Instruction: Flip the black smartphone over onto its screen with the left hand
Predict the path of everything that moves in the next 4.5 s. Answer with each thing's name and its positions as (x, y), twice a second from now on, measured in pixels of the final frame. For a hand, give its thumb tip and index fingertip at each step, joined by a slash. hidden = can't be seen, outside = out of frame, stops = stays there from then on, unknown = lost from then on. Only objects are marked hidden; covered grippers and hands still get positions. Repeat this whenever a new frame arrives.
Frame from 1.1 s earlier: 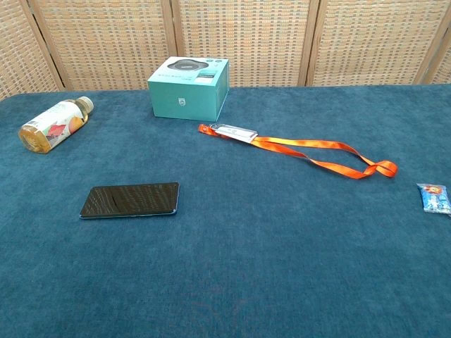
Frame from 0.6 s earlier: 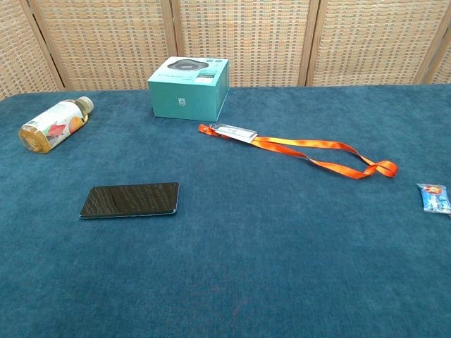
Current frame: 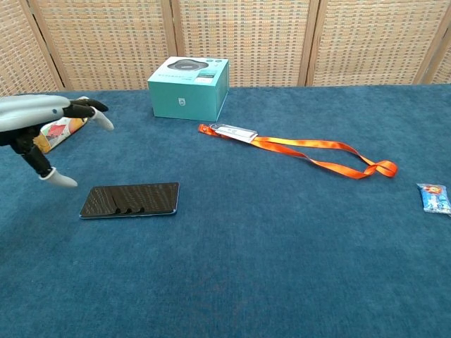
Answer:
smartphone with black screen and blue back: (132, 200) (132, 200) (132, 200) (132, 200) (131, 201) (157, 182) (193, 164) (192, 172) (160, 197) (145, 208)
left five-fingered robot hand: (75, 184)/(112, 128) (120, 200)/(147, 156) (144, 214)/(165, 174) (149, 217)/(166, 180) (150, 219)/(165, 184) (171, 193)/(183, 156) (196, 163)/(201, 124) (186, 168)/(191, 132) (130, 177)/(139, 125) outside

